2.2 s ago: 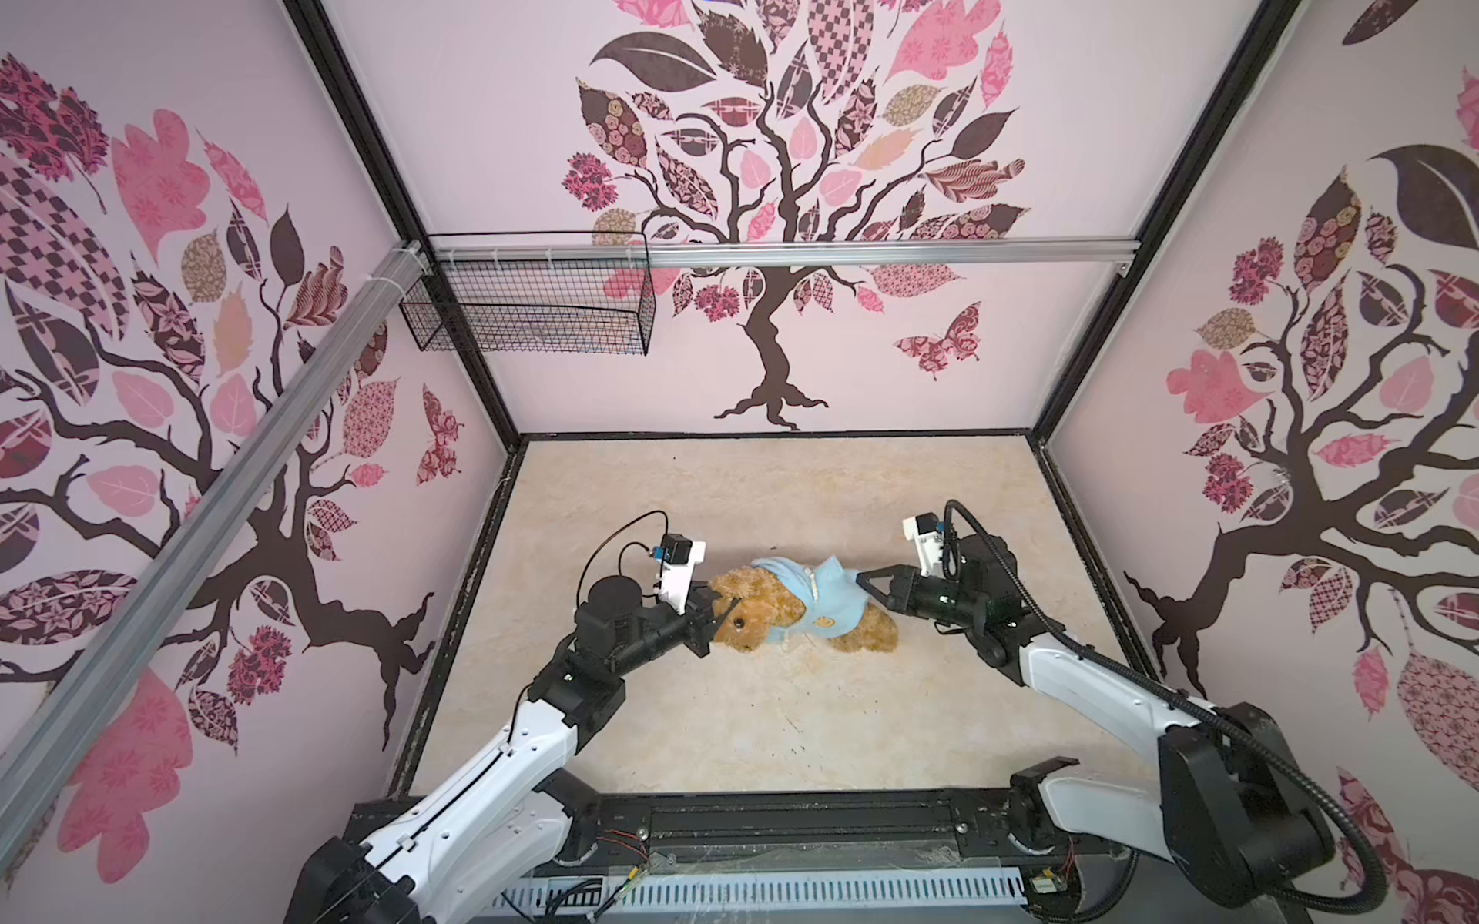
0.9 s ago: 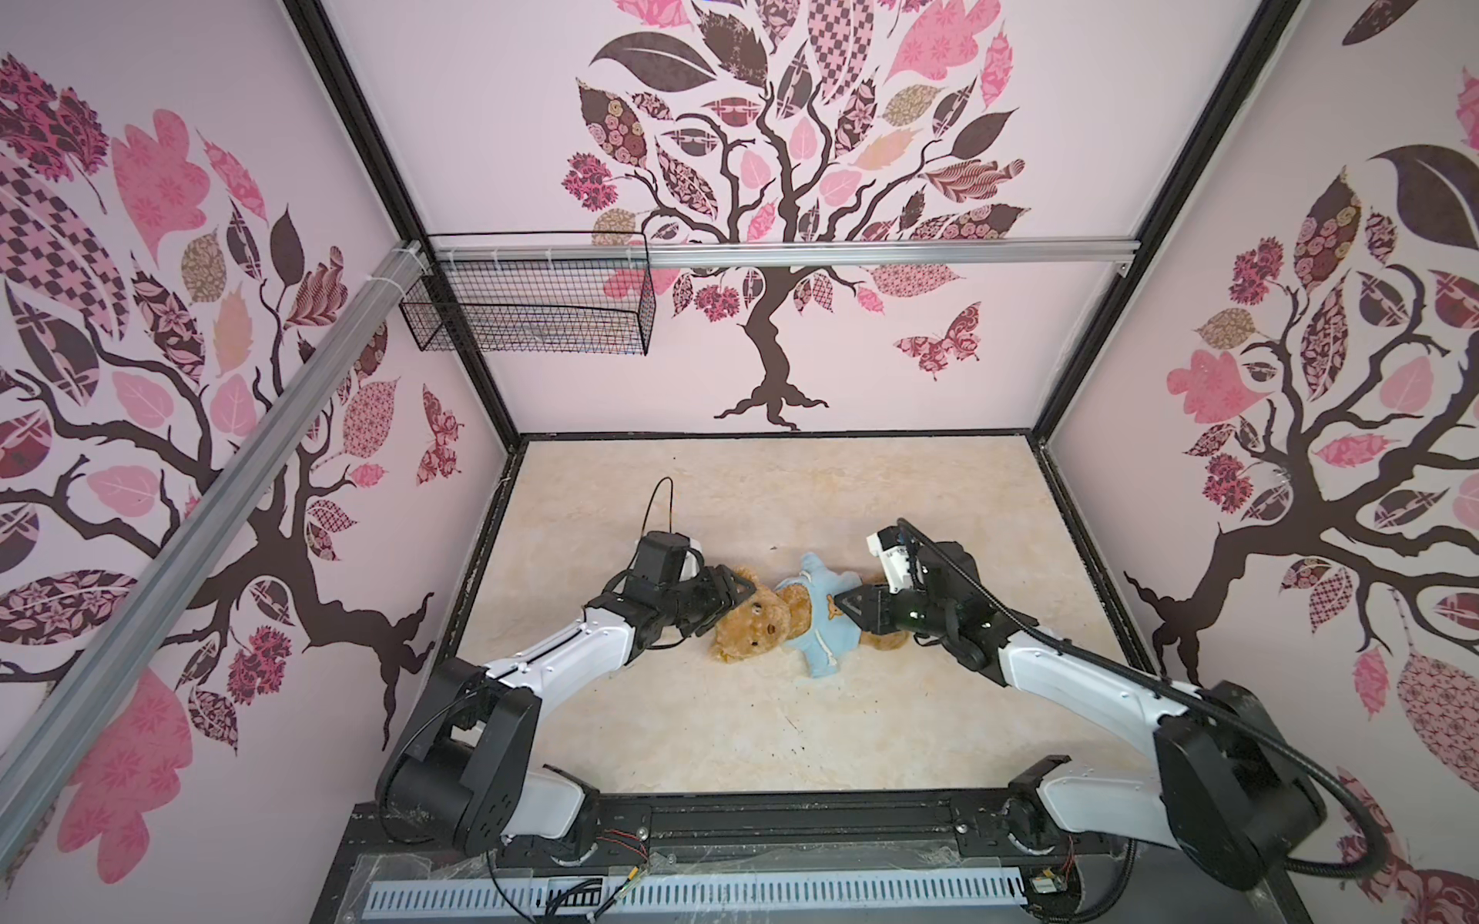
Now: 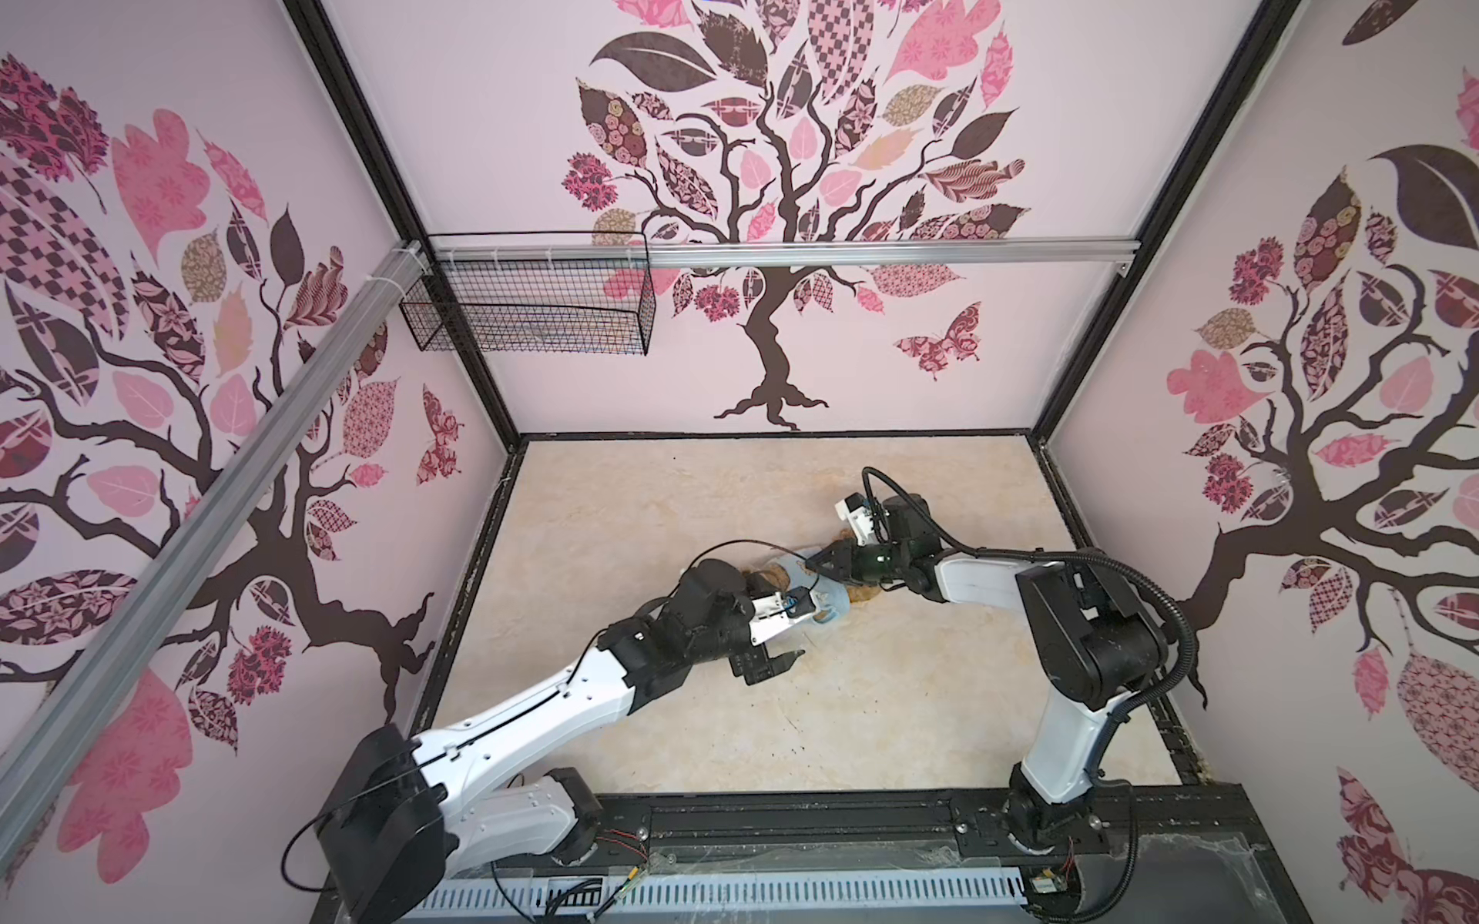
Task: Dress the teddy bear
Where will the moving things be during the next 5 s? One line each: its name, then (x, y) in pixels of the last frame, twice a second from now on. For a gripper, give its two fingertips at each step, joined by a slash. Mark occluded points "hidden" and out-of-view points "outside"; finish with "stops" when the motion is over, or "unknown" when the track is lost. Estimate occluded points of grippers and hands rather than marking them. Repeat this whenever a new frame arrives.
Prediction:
brown teddy bear: (786, 601) (784, 598) (780, 588) (767, 587) (754, 594) (754, 603) (762, 609) (752, 608) (760, 612) (767, 622) (767, 631)
light blue shirt: (811, 591) (816, 598) (814, 586) (802, 587) (776, 594) (773, 606) (778, 618) (768, 617) (778, 621) (782, 633) (783, 642)
robot's left gripper: (781, 593)/(800, 650) (821, 591)/(817, 637) (829, 578)/(828, 605) (809, 576)/(812, 583) (779, 562)/(781, 569) (785, 584)/(786, 591) (795, 599)/(796, 606) (781, 598)/(782, 605) (792, 600)/(793, 608) (799, 612)/(799, 620) (803, 628)/(803, 635)
robot's right gripper: (806, 564)/(813, 566) (808, 557)/(814, 561) (812, 554)/(818, 558) (852, 542)/(859, 546) (839, 600)/(857, 578) (809, 641)/(828, 598) (796, 646)/(811, 604) (834, 652)/(857, 615) (830, 669)/(849, 631) (815, 664)/(833, 615) (804, 666)/(816, 614)

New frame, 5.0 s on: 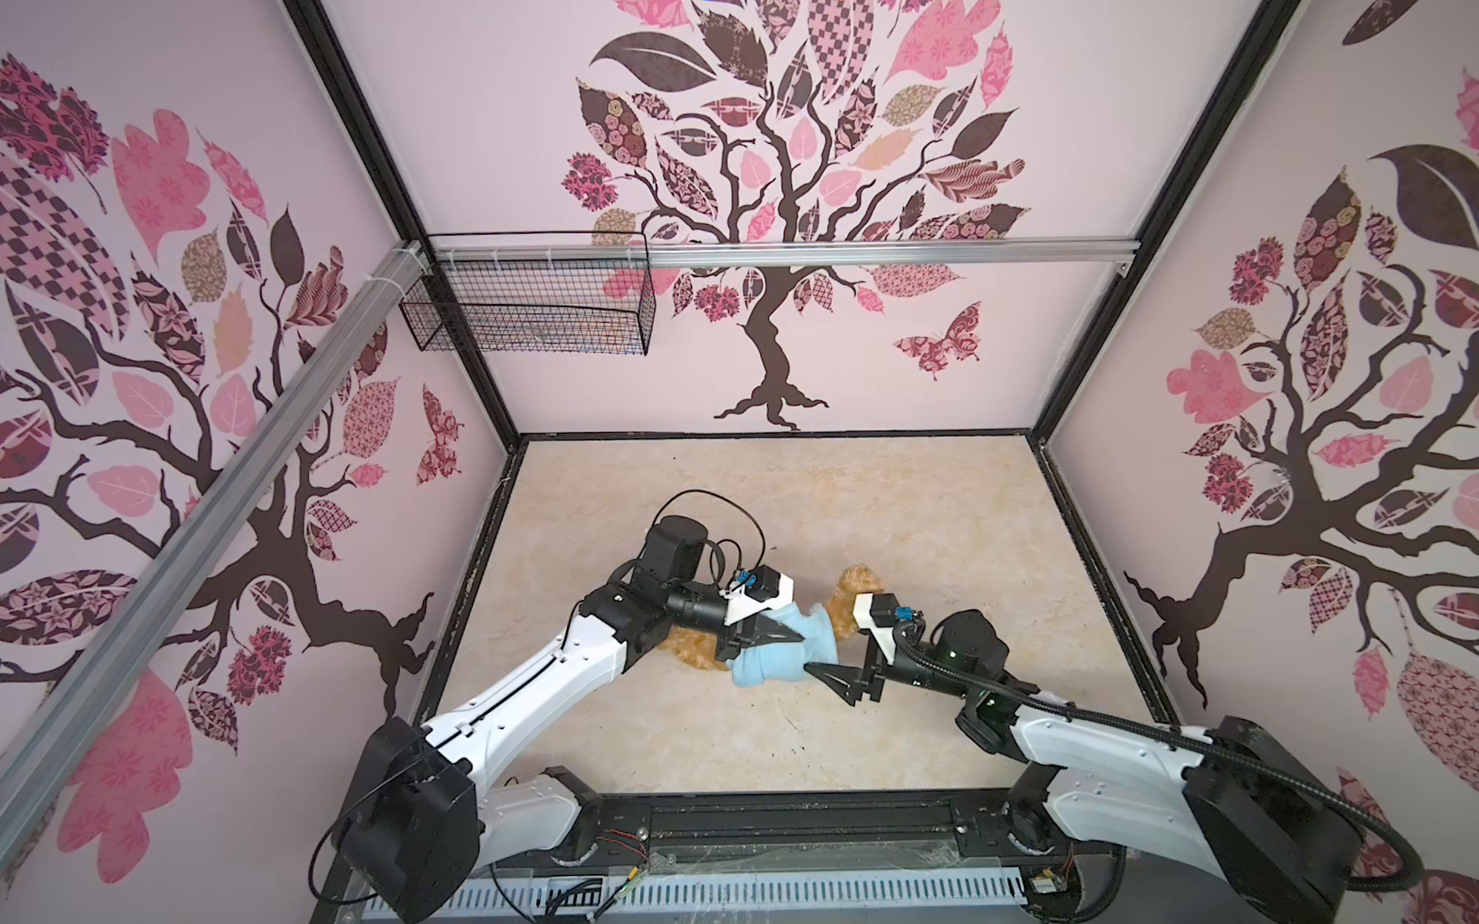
brown teddy bear: (767, 631) (763, 640) (779, 647) (779, 649) (779, 649) (774, 649) (774, 651) (759, 649) (764, 643) (800, 616) (806, 606)
light blue shirt: (783, 642) (776, 647) (779, 656) (781, 658) (781, 658) (779, 658) (779, 661) (774, 658) (780, 652) (800, 622) (801, 613)
robot's left gripper: (803, 628)/(803, 635) (795, 620)/(795, 647) (769, 615)/(769, 617) (766, 634)/(766, 636) (769, 642)/(769, 644) (777, 634)/(777, 646) (780, 638)/(780, 654) (795, 630)/(796, 659) (800, 639)/(800, 642) (791, 599)/(792, 601) (777, 577)/(778, 579)
robot's right gripper: (804, 666)/(816, 614) (797, 648)/(801, 635) (803, 658)/(806, 647) (803, 660)/(806, 649) (803, 661)/(806, 650) (802, 660)/(804, 650) (802, 662)/(805, 652) (795, 657)/(798, 648) (800, 648)/(803, 641) (831, 621)/(834, 615) (835, 616)/(837, 611)

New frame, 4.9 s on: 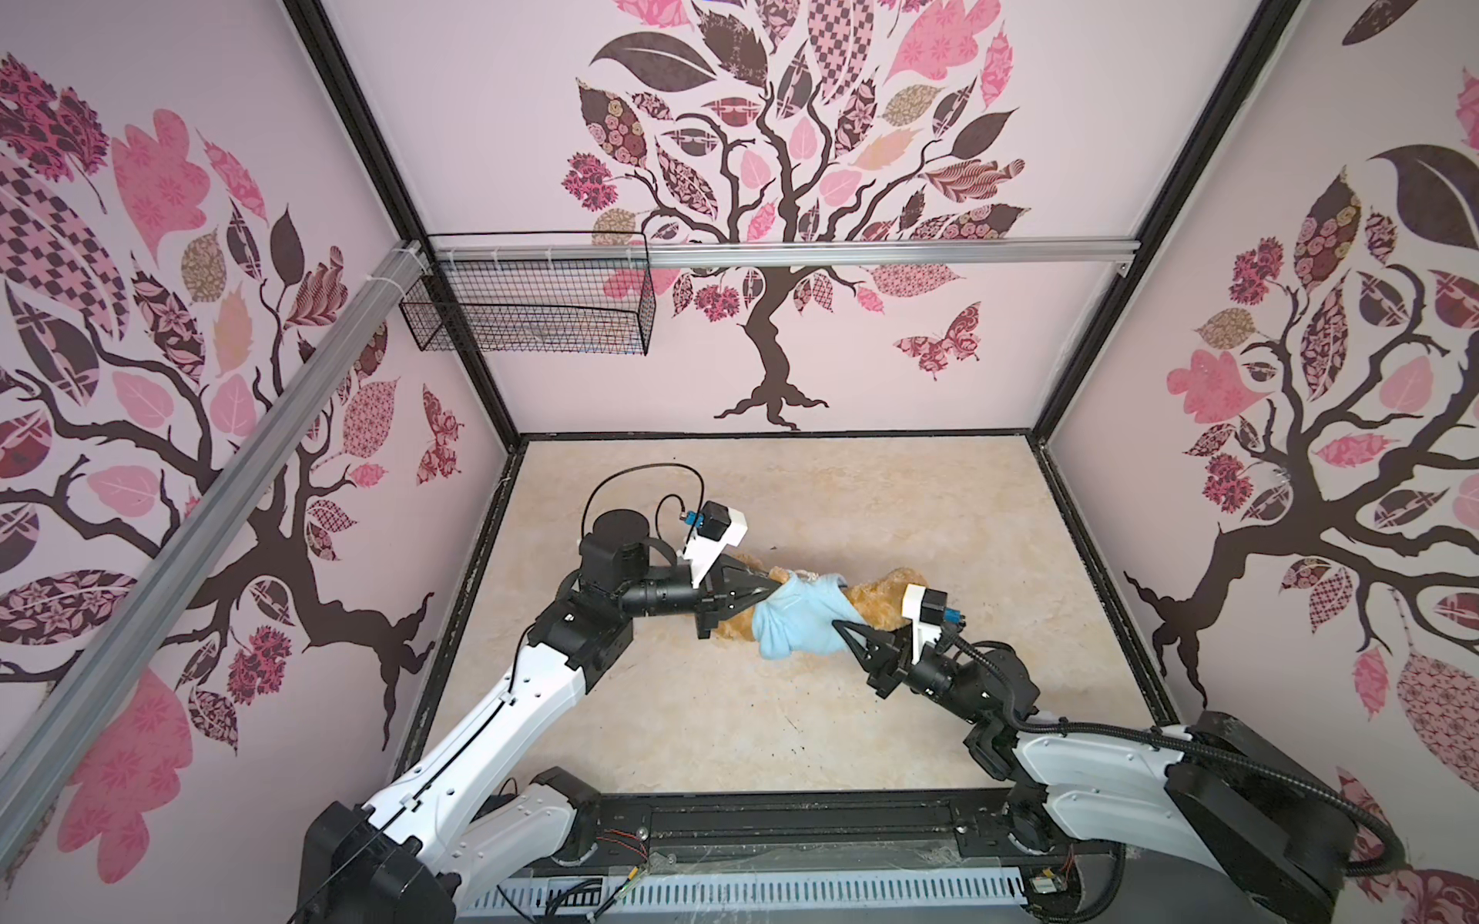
brown teddy bear: (806, 608) (804, 606) (789, 630) (786, 635) (786, 635) (786, 635) (791, 637) (782, 636) (765, 633) stops
light blue shirt: (802, 614) (796, 613) (787, 639) (786, 644) (786, 644) (786, 644) (791, 646) (791, 640) (788, 628) stops
robot's left gripper: (778, 582)/(778, 584) (777, 574)/(778, 575) (775, 609)/(778, 615) (777, 605)/(785, 623) (785, 602)/(790, 613) (785, 599)/(793, 615) (781, 617)/(785, 624) (772, 588)/(773, 589) (771, 586)/(772, 586) (780, 588)/(781, 589) (779, 595)/(780, 596)
robot's right gripper: (835, 617)/(838, 611) (828, 614)/(831, 608) (815, 637)/(818, 631) (811, 641)/(813, 634) (810, 644)/(812, 638) (810, 641)/(813, 635) (812, 648)/(815, 642) (824, 634)/(838, 619) (839, 627)/(867, 599) (770, 629)/(792, 585) (770, 624)/(786, 603)

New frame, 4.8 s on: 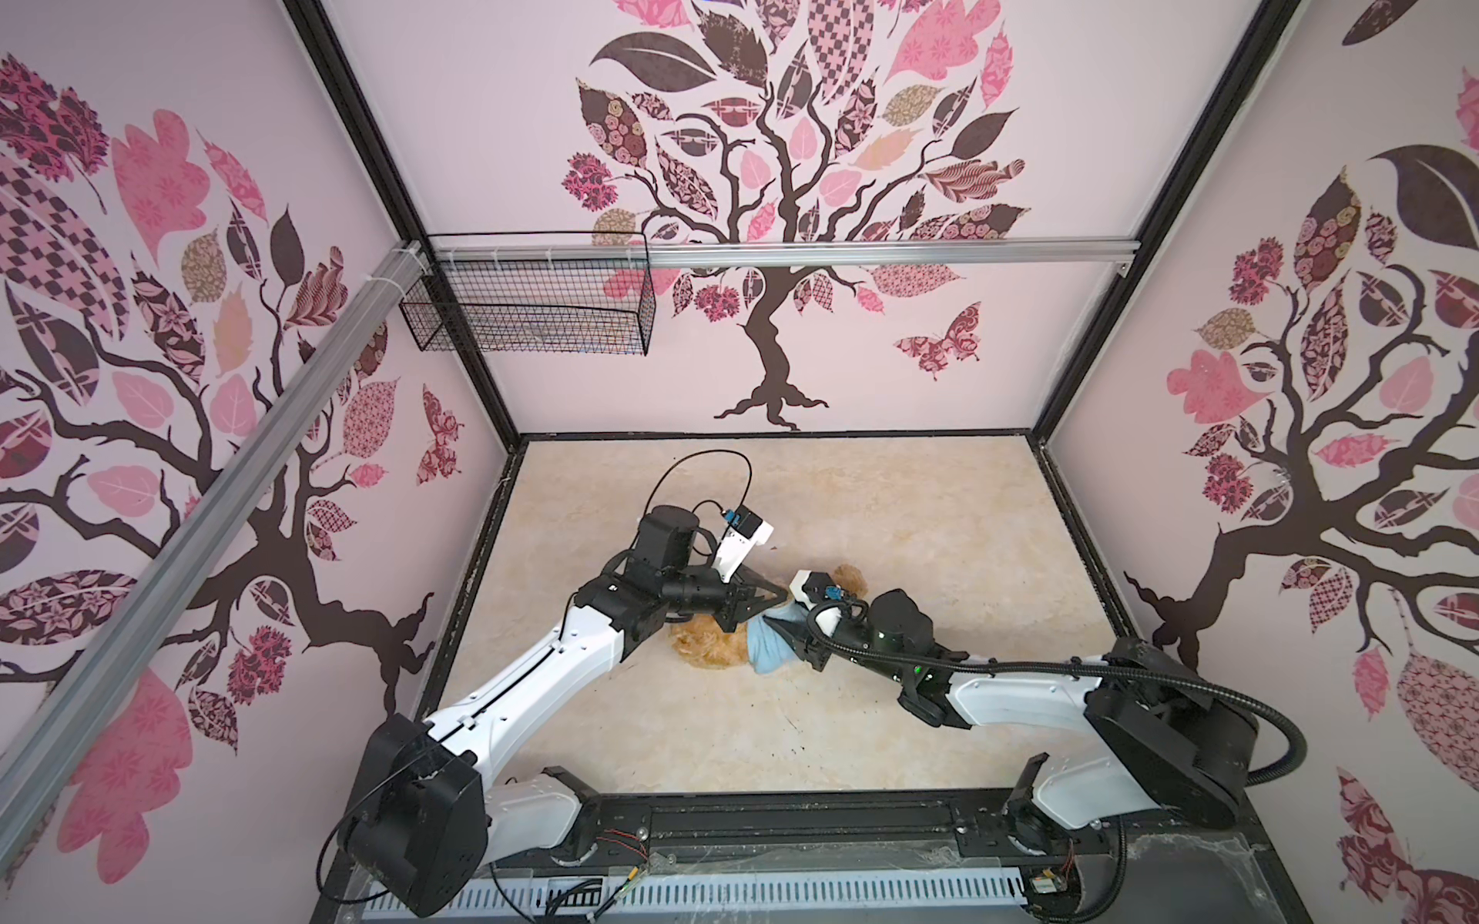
light blue shirt: (781, 633) (781, 633) (777, 615) (777, 599) (784, 613) (778, 614) (773, 612) (779, 624) (791, 638) stops
robot's left gripper: (784, 594)/(785, 595) (778, 595)/(779, 596) (755, 549)/(756, 550) (786, 649)/(801, 665) (742, 595)/(774, 618) (704, 558)/(750, 561) (681, 545)/(727, 542) (683, 546)/(726, 541) (734, 577)/(773, 582) (756, 598)/(783, 603) (774, 593)/(778, 595)
robot's right gripper: (765, 617)/(782, 591) (771, 630)/(795, 602) (792, 578)/(826, 546) (840, 555)/(876, 538) (789, 612)/(804, 602) (817, 673)/(826, 667) (792, 585)/(809, 572) (774, 642)/(782, 635) (792, 673)/(799, 667) (793, 660)/(799, 655) (828, 604)/(841, 595)

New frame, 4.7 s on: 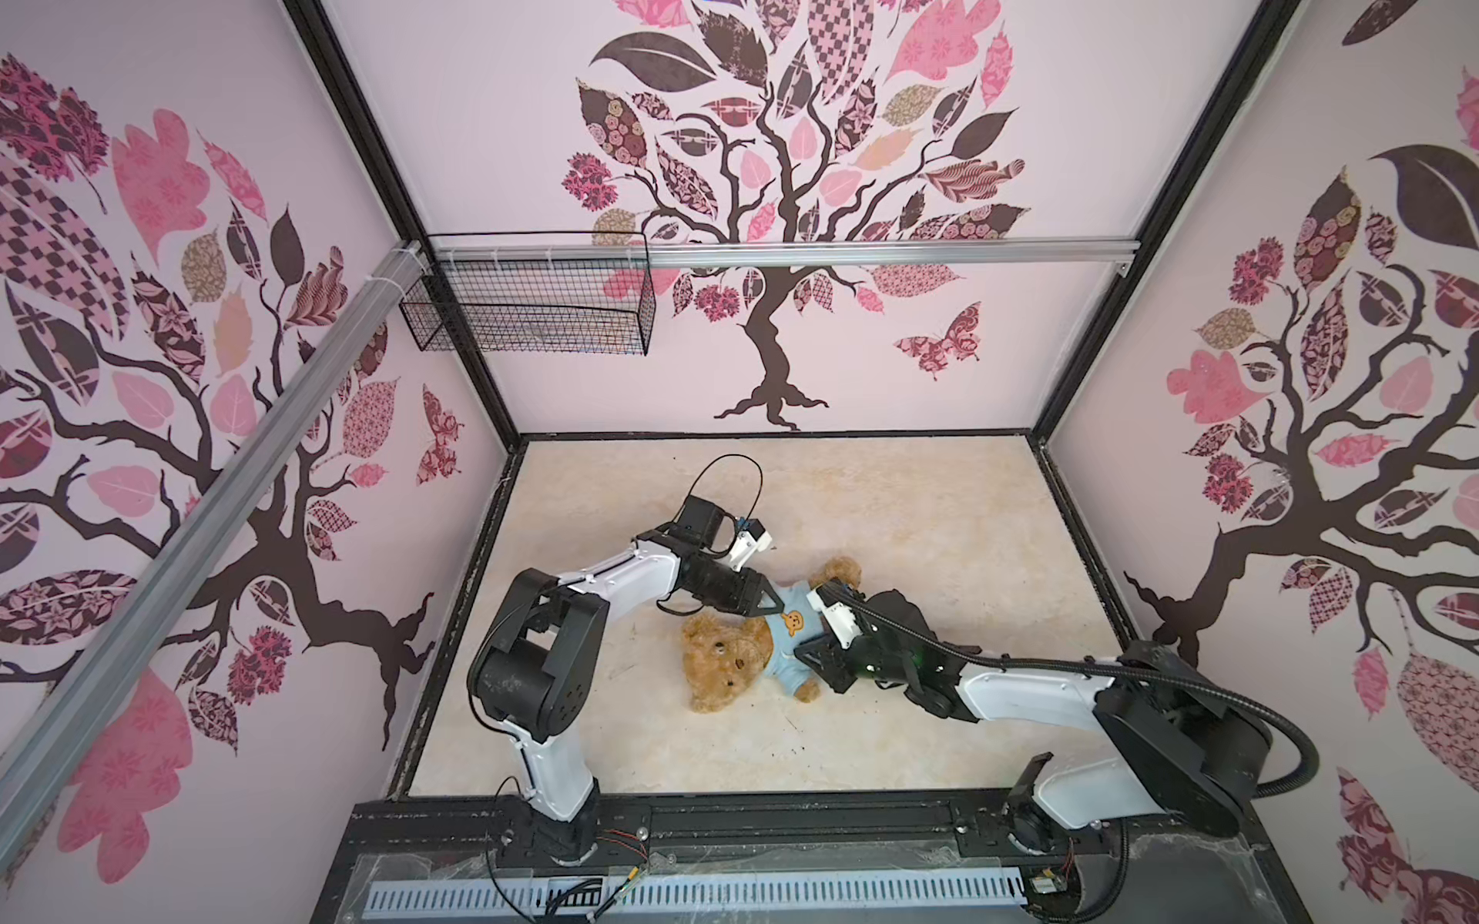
brown teddy bear: (772, 642) (760, 648) (749, 655) (750, 667) (751, 668) (751, 664) (753, 661) (758, 661) (765, 665) stops
light blue shirt: (795, 635) (780, 640) (766, 646) (759, 658) (760, 661) (762, 659) (764, 658) (769, 658) (777, 663) stops
robot's left gripper: (764, 605)/(781, 607) (775, 577)/(777, 581) (765, 609)/(765, 621) (765, 585)/(771, 623) (773, 627)/(786, 666) (764, 654)/(784, 694) (764, 658)/(784, 693) (772, 663)/(773, 665) (779, 668)/(781, 669) (790, 681)/(792, 683) (802, 683)/(803, 685)
robot's right gripper: (795, 652)/(802, 647) (835, 571)/(857, 555) (806, 621)/(825, 601) (802, 663)/(819, 651) (826, 630)/(849, 619) (802, 664)/(824, 647) (802, 675)/(826, 660) (805, 668)/(831, 647) (794, 687)/(825, 648) (788, 674)/(822, 636) (788, 649)/(820, 617)

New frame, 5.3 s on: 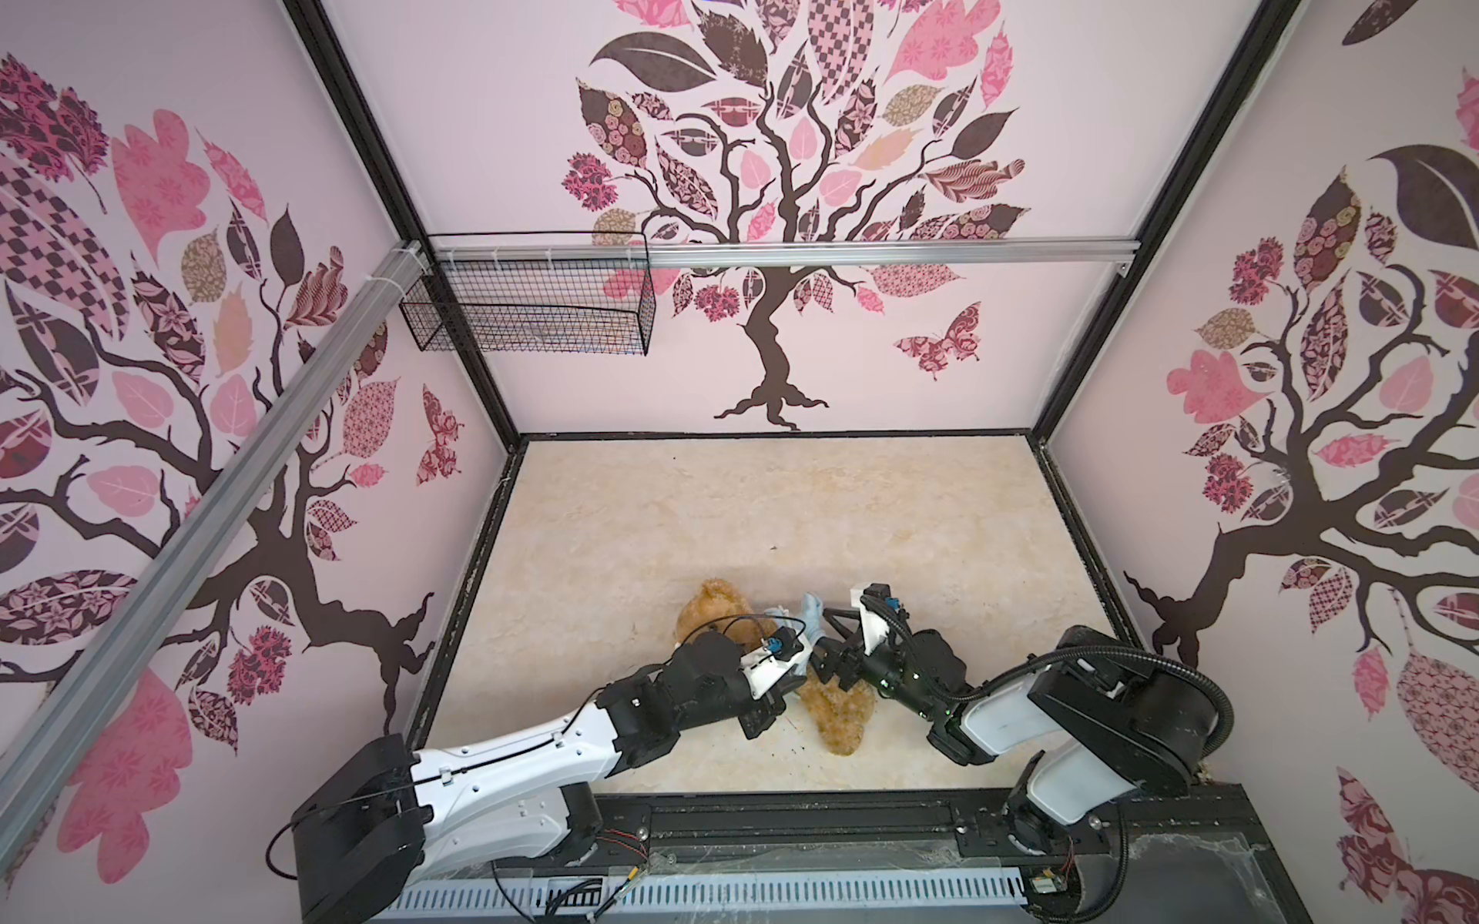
robot's left gripper: (804, 683)/(805, 684) (804, 681)/(805, 682) (818, 677)/(819, 679) (797, 654)/(812, 683) (774, 606)/(794, 662) (789, 638)/(793, 666) (773, 631)/(774, 634) (771, 628)/(772, 632) (773, 641)/(774, 646) (756, 650)/(759, 669) (785, 659)/(785, 661)
robot's right gripper: (798, 631)/(825, 611) (803, 617)/(820, 610) (812, 607)/(821, 605) (813, 619)/(818, 608) (801, 643)/(802, 628) (800, 652)/(800, 638) (824, 642)/(845, 600) (790, 666)/(815, 602) (795, 651)/(802, 630) (800, 667)/(804, 653) (798, 665)/(803, 651)

